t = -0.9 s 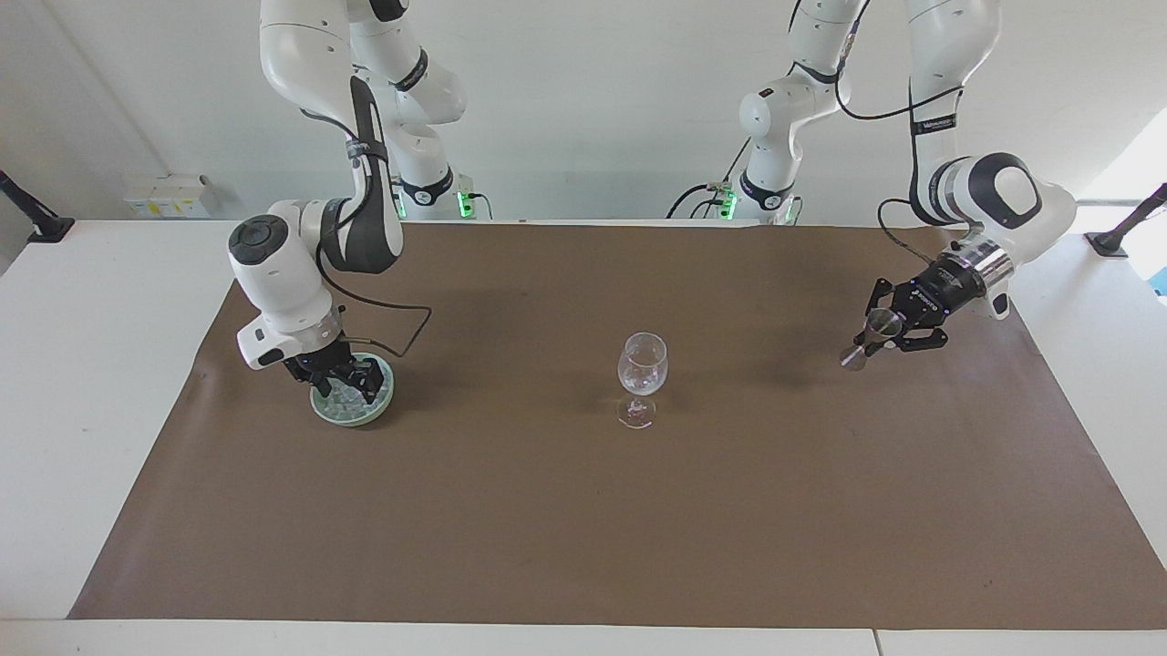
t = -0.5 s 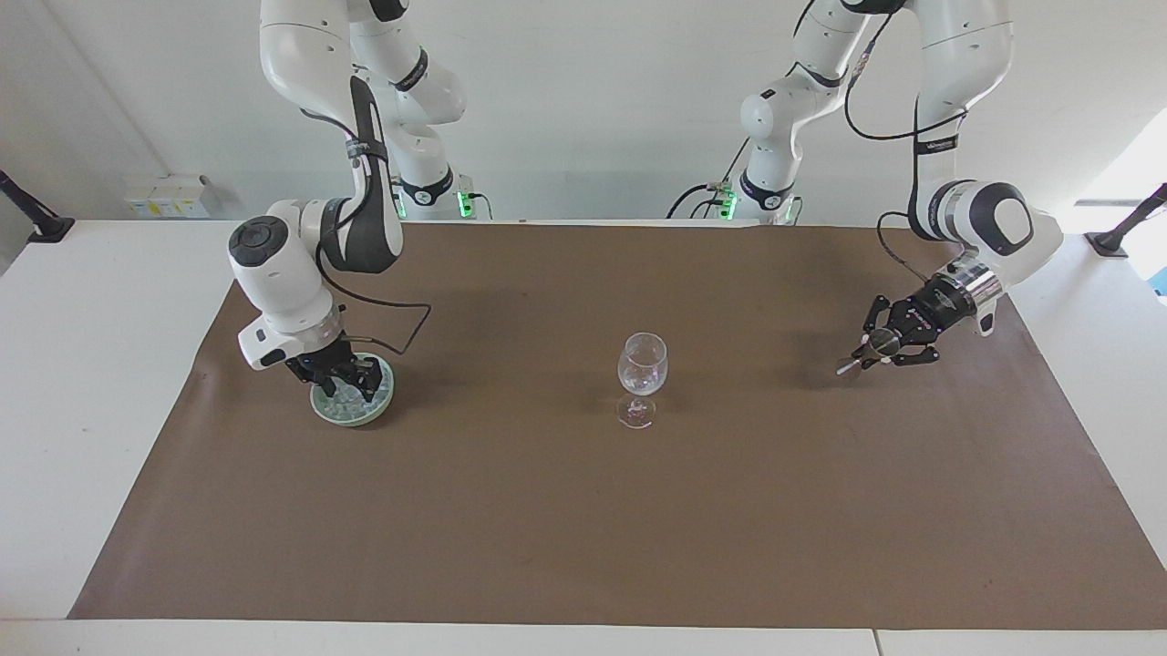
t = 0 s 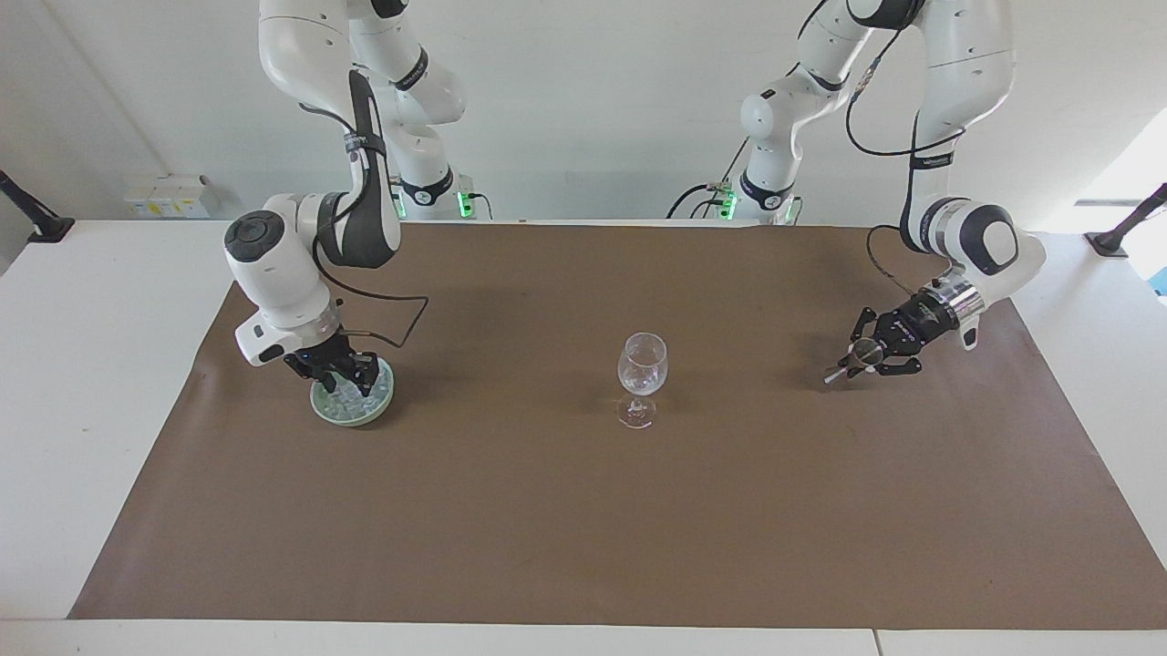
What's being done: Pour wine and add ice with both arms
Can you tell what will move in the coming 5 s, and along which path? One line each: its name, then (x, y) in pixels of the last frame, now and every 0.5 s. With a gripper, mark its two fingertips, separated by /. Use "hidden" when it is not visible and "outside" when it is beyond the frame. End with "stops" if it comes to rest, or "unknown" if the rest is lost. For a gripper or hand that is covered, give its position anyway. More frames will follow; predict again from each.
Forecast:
clear ice cube: (345, 394) (345, 394) (340, 387) (396, 341) (501, 324) (612, 314) (636, 328) (642, 335) (643, 361) (642, 377) (642, 377)
robot's left gripper: (852, 376)/(844, 367) (855, 379)/(847, 369) (859, 387)/(851, 377) (859, 392)/(851, 382) (879, 402)/(846, 366) (909, 393)/(876, 353) (946, 385)/(914, 344) (991, 366)/(958, 327) (1017, 339)/(993, 309) (1022, 323)/(1016, 299) (1007, 306)/(1024, 290)
robot's right gripper: (333, 390)/(366, 394) (329, 393)/(358, 396) (337, 392)/(349, 393) (381, 338)/(394, 340) (494, 325)/(507, 324) (611, 316)/(622, 315) (632, 328)/(643, 329) (642, 340)/(653, 340) (632, 338)/(660, 339) (624, 335)/(664, 337) (545, 317)/(590, 321)

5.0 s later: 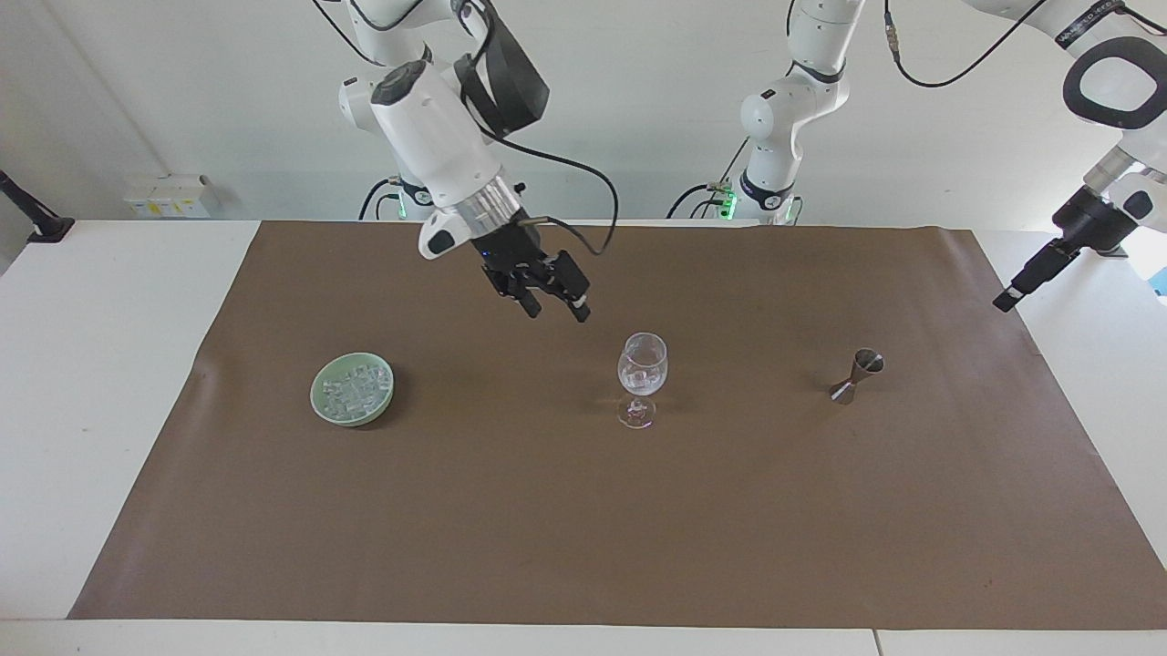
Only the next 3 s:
robot's left gripper: (1004, 305)/(1022, 289) (983, 286)/(1014, 272) (953, 263)/(999, 255) (899, 246)/(959, 246) (889, 241)/(949, 241) (869, 229)/(932, 230) (871, 229)/(932, 228)
robot's right gripper: (535, 314)/(581, 318) (404, 247)/(458, 253) (349, 221)/(412, 227) (328, 223)/(397, 226) (329, 231)/(396, 234) (331, 233)/(398, 235) (318, 234)/(384, 237)

